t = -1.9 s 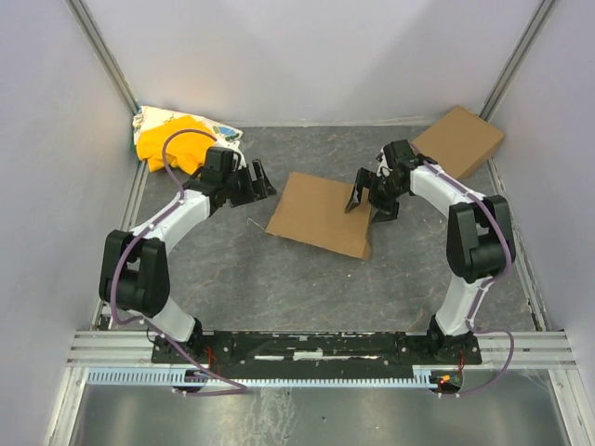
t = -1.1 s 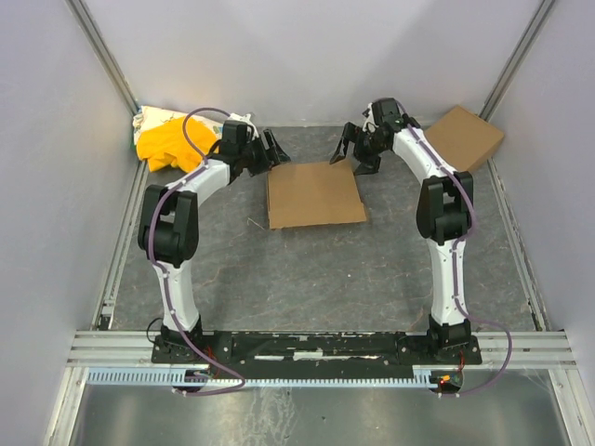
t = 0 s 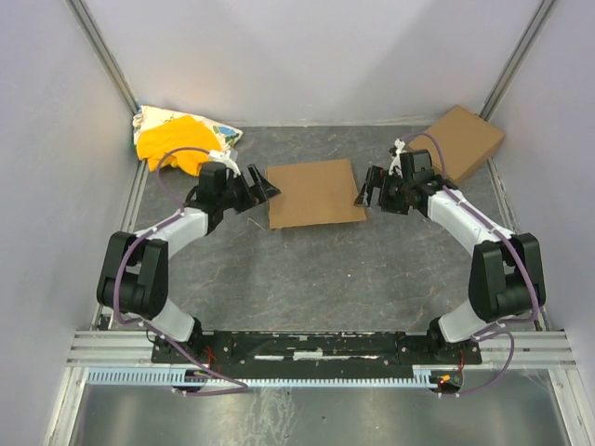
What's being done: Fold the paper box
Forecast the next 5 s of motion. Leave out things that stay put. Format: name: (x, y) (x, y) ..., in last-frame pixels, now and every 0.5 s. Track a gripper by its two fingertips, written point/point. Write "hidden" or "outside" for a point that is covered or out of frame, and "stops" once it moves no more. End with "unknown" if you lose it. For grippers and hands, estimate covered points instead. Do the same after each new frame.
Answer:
brown cardboard box: (313, 193) (313, 193) (313, 193) (311, 191) (310, 189) (311, 191) (310, 189) (313, 178) (316, 173) stops
robot's left gripper: (259, 201)/(280, 192) (254, 204)/(276, 200) (253, 209)/(275, 204) (255, 209)/(276, 205) (259, 215)/(280, 211) (260, 217)/(280, 213) (264, 216)/(284, 212) (271, 192)/(291, 188) (265, 184)/(287, 180) (258, 190)/(280, 188) (263, 184)/(284, 183)
robot's right gripper: (356, 202)/(381, 208) (341, 216)/(368, 216) (332, 236)/(353, 237) (318, 214)/(336, 224) (316, 206)/(332, 217) (314, 210)/(333, 216) (350, 200)/(377, 205) (336, 195)/(360, 199) (337, 196)/(361, 199) (343, 198)/(369, 200) (339, 202)/(365, 203)

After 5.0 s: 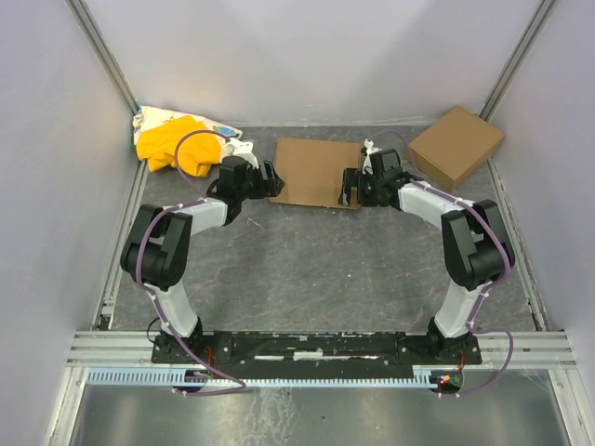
robot's left gripper: (262, 184)/(284, 183) (270, 191)/(290, 191) (272, 193)/(293, 194) (274, 190)/(295, 191) (273, 194)/(294, 195) (273, 195)/(294, 197) (270, 198)/(291, 201) (268, 199)/(290, 202) (264, 202)/(288, 206) (270, 198)/(292, 202) (272, 202)/(292, 205)

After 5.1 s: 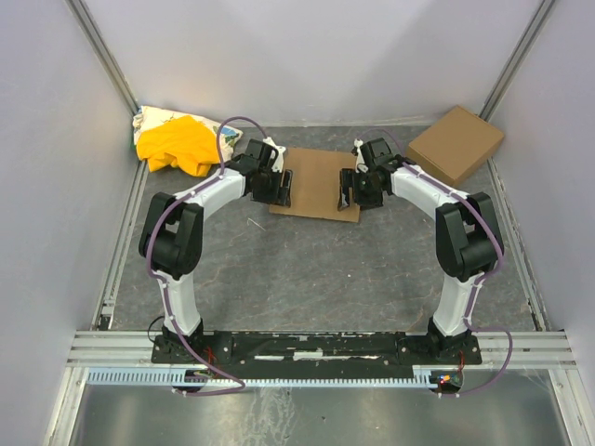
robot's left gripper: (272, 203)/(291, 206) (273, 204)/(288, 207) (274, 207)/(288, 209) (276, 205)/(289, 206) (274, 214)/(287, 214) (272, 215)/(283, 214) (274, 213)/(284, 210) (281, 206)/(290, 203) (272, 213)/(283, 211) (270, 205)/(282, 203) (267, 187)/(281, 184)
robot's right gripper: (338, 208)/(360, 208) (344, 211)/(361, 213) (343, 213)/(361, 216) (344, 212)/(363, 217) (341, 209)/(361, 215) (340, 198)/(358, 208) (342, 191)/(356, 205) (342, 206)/(357, 218) (355, 213)/(375, 221) (352, 221)/(373, 226) (367, 240)/(385, 241)

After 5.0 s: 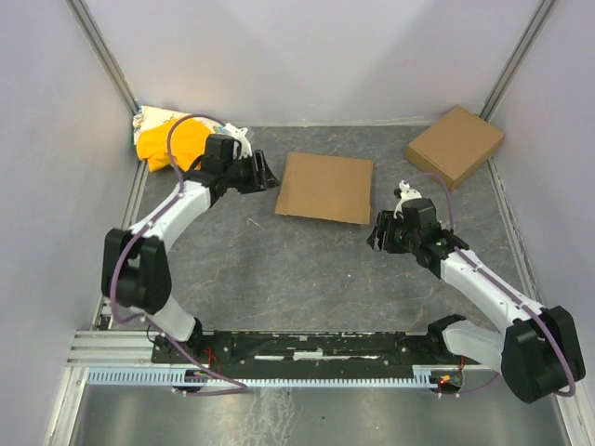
robot's left gripper: (266, 187)/(280, 185) (271, 192)/(284, 189) (272, 198)/(285, 194) (275, 198)/(287, 195) (277, 201)/(289, 197) (280, 202)/(293, 199) (273, 206)/(288, 204) (279, 208)/(293, 207) stops
robot's right gripper: (367, 240)/(385, 241) (358, 238)/(376, 240) (362, 217)/(382, 219) (359, 212)/(381, 212) (351, 211)/(375, 210) (349, 212)/(376, 213) (346, 211)/(373, 212) (342, 214)/(369, 215) stops

